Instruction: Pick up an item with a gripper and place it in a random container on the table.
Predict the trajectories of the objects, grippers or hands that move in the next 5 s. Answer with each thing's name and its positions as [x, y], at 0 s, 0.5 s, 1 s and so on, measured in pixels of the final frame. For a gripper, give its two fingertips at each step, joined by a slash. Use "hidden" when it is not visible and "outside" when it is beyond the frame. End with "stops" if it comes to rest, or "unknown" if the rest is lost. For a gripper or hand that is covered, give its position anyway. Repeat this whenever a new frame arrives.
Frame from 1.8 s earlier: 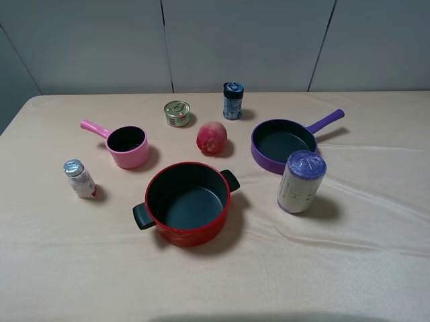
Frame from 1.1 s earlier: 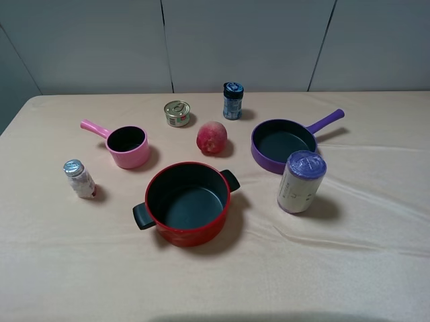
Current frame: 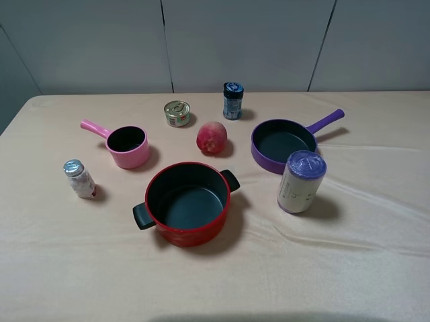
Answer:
black robot gripper: outside outside outside outside [394, 166]/[391, 155] [370, 157]/[367, 146] [345, 153]/[342, 143] [332, 157]/[330, 143] [321, 162]/[323, 140] [314, 164]/[318, 139] [312, 168]/[315, 142]

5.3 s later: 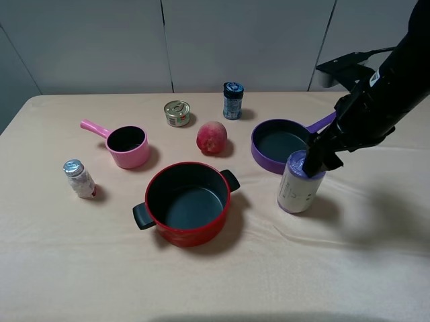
white cylindrical roll with purple ends: [301, 182] [301, 182] [301, 183] [301, 183] [302, 183] [302, 183] [302, 184] [304, 185] [306, 187] [295, 168] [276, 139]
black robot gripper: [307, 174]/[310, 148] [301, 180]/[305, 154] [296, 184]/[301, 158] [291, 188]/[297, 162] [290, 188]/[296, 163] [288, 190]/[295, 164] [289, 189]/[296, 165] [293, 190]/[300, 167] [298, 190]/[304, 169] [287, 171]/[294, 151] [269, 143]/[277, 125]

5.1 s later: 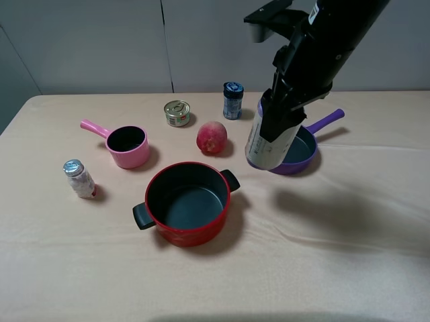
white cylindrical roll with purple ends: [273, 135] [229, 112] [183, 100] [148, 94] [133, 98] [131, 108] [132, 119] [127, 122] [121, 124] [125, 127] [125, 127]
black robot gripper: [266, 139]/[274, 121] [222, 117]/[232, 100] [175, 103]/[187, 87] [140, 97]/[152, 82] [125, 103]/[138, 88] [124, 114]/[136, 99] [125, 126]/[137, 110] [119, 129]/[132, 114] [113, 131]/[126, 116] [118, 134]/[130, 119] [118, 134]/[130, 119]

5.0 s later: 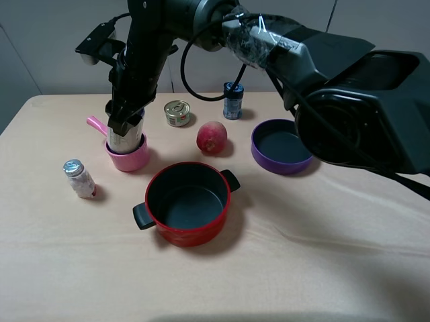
white cylindrical roll with purple ends: [125, 127] [125, 127] [125, 127] [125, 132] [123, 135] [120, 134] stops
black robot gripper: [118, 134]/[130, 119] [118, 134]/[130, 119] [118, 134]/[130, 119] [116, 133]/[129, 115] [115, 133]/[128, 112] [114, 134]/[128, 111] [117, 140]/[126, 115] [115, 106]/[122, 85] [165, 122]/[171, 98] [246, 155]/[248, 129] [341, 189]/[338, 170]

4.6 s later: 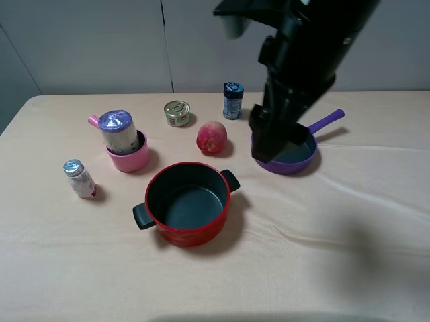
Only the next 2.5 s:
black robot gripper: [259, 161]/[261, 134] [353, 193]/[349, 175] [408, 213]/[402, 200] outside outside outside

